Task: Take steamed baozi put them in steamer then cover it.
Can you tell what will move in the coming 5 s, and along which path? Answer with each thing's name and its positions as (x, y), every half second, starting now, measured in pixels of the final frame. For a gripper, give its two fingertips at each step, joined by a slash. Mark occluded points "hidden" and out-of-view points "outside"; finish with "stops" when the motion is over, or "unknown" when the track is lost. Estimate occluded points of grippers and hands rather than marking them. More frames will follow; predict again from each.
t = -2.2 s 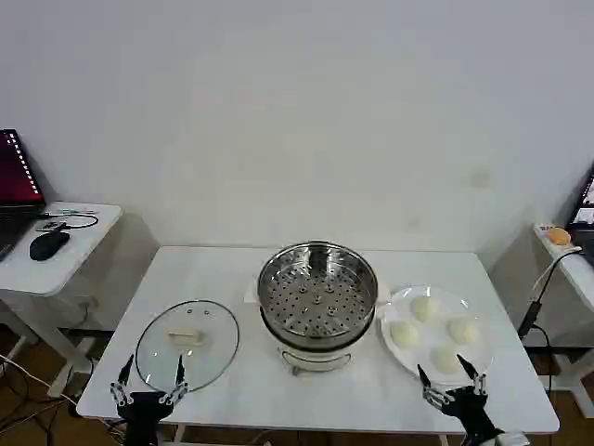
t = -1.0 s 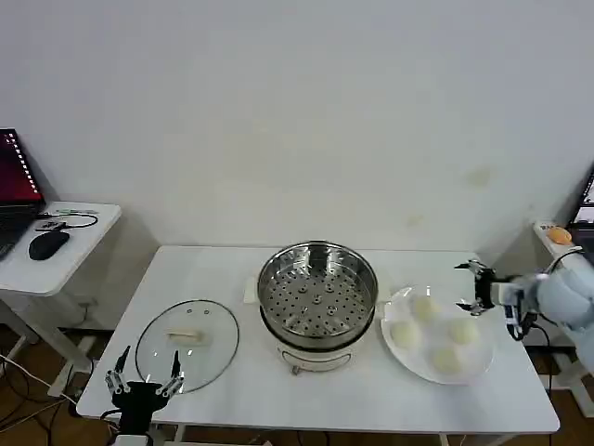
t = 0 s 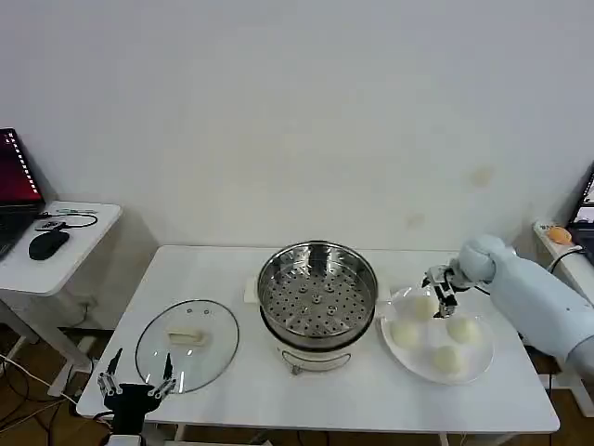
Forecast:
white baozi: (425, 308) (421, 308) (419, 305) (425, 276) (400, 257) (353, 257) (315, 257) (313, 262) (311, 266) stops
robot's left gripper: (129, 344)/(171, 348) (128, 346)/(170, 350) (131, 346)/(173, 351) (133, 345)/(175, 350) (132, 347)/(174, 352) (120, 347)/(164, 351) (119, 350)/(161, 354) (119, 352)/(162, 355) (121, 351)/(163, 354) (131, 349)/(172, 354) (138, 336)/(178, 344)
robot's right gripper: (431, 318)/(422, 293) (428, 321)/(420, 300) (427, 317)/(421, 300) (430, 278)/(424, 261) (387, 229)/(379, 210) (332, 251)/(318, 236) (322, 273)/(304, 264) (321, 276)/(303, 271) (327, 272)/(299, 264) (372, 246)/(347, 227) (444, 306)/(426, 277)

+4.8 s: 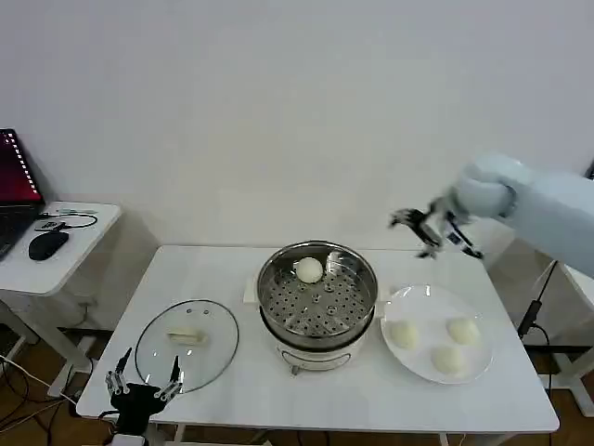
white baozi: (404, 334) (404, 334) (404, 334) (404, 334) (404, 333) (405, 326) (405, 268) (340, 264) (300, 276) (286, 289) (285, 294)
robot's left gripper: (139, 343)/(179, 351) (135, 334)/(176, 342) (131, 338)/(172, 345) (130, 341)/(171, 348) (131, 341)/(172, 347) (132, 339)/(173, 346) (133, 336)/(173, 344) (128, 331)/(169, 338) (122, 326)/(165, 333) stops
robot's right gripper: (431, 276)/(411, 250) (444, 336)/(429, 307) (427, 350)/(414, 321) (412, 351)/(401, 323) (404, 345)/(397, 326) (416, 331)/(409, 313) (404, 271)/(397, 250) (322, 273)/(315, 252) (292, 299)/(285, 279) (285, 306)/(279, 286) (286, 310)/(277, 282)

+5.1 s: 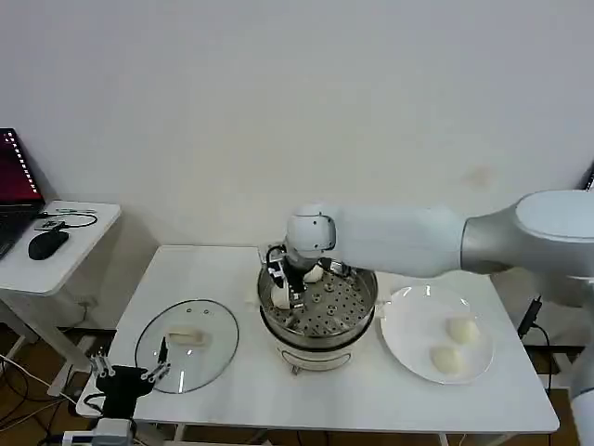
white baozi: (447, 360) (447, 360) (447, 360) (447, 360) (447, 360) (447, 360) (449, 359) (442, 323) (435, 288) (405, 283) (361, 299)
robot's left gripper: (123, 325)/(166, 332) (127, 319)/(169, 326) (137, 321)/(179, 330) (140, 326)/(181, 335) (138, 328)/(178, 336) (135, 330)/(176, 338) (134, 328)/(175, 337) (133, 329)/(175, 337) (129, 328)/(171, 336) (121, 330)/(164, 337) (109, 333)/(154, 339)
robot's right gripper: (288, 307)/(279, 279) (349, 284)/(338, 253) (422, 306)/(411, 273) (466, 351)/(450, 319) (464, 375)/(448, 344) (457, 377)/(442, 347) (453, 375)/(443, 352) (453, 366)/(445, 347) (442, 307)/(436, 287) (384, 253)/(376, 233) (327, 287)/(313, 269)

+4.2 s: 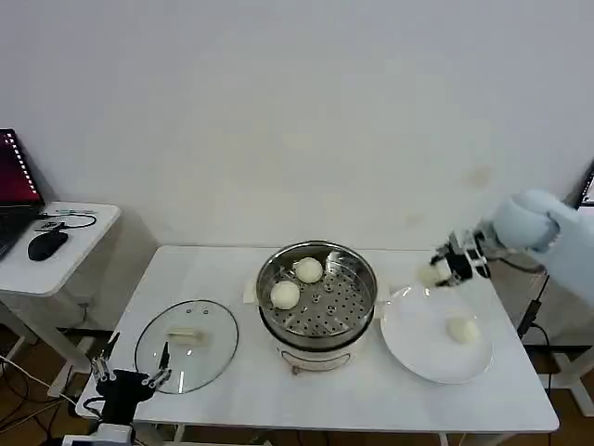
white baozi: (432, 274) (388, 289) (343, 305) (309, 319) stops
robot's left gripper: (126, 329)/(168, 337) (116, 331)/(160, 338) (105, 334)/(150, 340) (105, 334)/(150, 340) (107, 332)/(152, 338) (112, 325)/(156, 332) (123, 315)/(166, 323) (121, 317)/(164, 325) stops
robot's right gripper: (425, 279)/(418, 259) (355, 255)/(345, 235) (323, 308)/(307, 292) (319, 332)/(302, 319) (328, 327)/(301, 307) (372, 277)/(355, 249) (457, 295)/(447, 264) (473, 329)/(467, 299) (468, 341)/(464, 313) (458, 342)/(455, 318) (457, 339)/(455, 320)

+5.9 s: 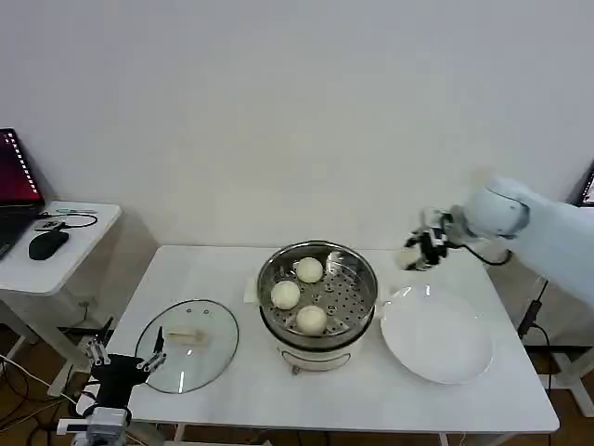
white baozi: (410, 258) (341, 263) (338, 284) (337, 291) stops
robot's left gripper: (120, 314)/(163, 321) (117, 313)/(161, 320) (118, 313)/(161, 320) (115, 313)/(159, 320) (116, 311)/(160, 318) (120, 312)/(162, 320) (130, 312)/(169, 323) (148, 316)/(173, 335) (172, 320)/(183, 340) (185, 311)/(192, 331) (190, 318)/(190, 318)
robot's right gripper: (396, 269)/(394, 249) (337, 280)/(336, 260) (332, 298)/(332, 278) (332, 307)/(331, 278) (334, 294)/(334, 264) (340, 271)/(349, 240) (352, 234)/(380, 210) (452, 284)/(489, 277) (475, 314)/(515, 311) (476, 326)/(517, 324) (472, 328)/(512, 327)

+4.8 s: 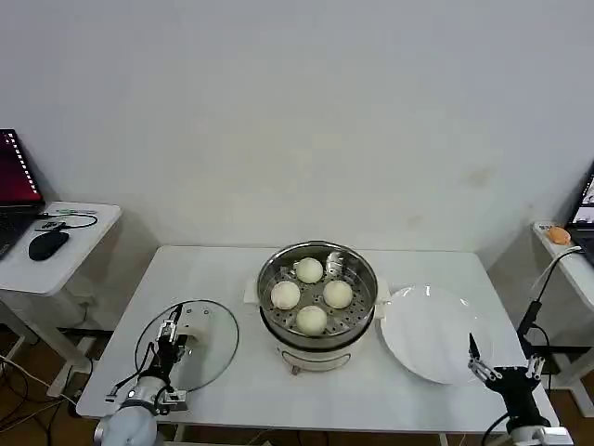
round glass lid: (187, 346) (182, 340) (165, 321) (162, 293) (201, 274) (254, 269) (290, 275) (309, 283) (317, 289) stops
robot's left gripper: (190, 317)/(190, 317) (189, 316)/(189, 316) (171, 300)/(171, 300) (152, 263)/(152, 263) (199, 245)/(199, 245) (260, 238)/(260, 238) (294, 243)/(294, 243) (317, 254)/(317, 254) (326, 260)/(326, 260) (325, 261)/(325, 261) (320, 250)/(321, 274)
robot's right gripper: (475, 328)/(516, 327) (465, 326)/(506, 324) (458, 318)/(498, 315) (452, 317)/(492, 313) (443, 318)/(482, 315) (436, 322)/(474, 319) (427, 322)/(465, 318) (420, 323)/(457, 320) (416, 325)/(452, 321) (412, 326)/(448, 322) (409, 326)/(445, 321)

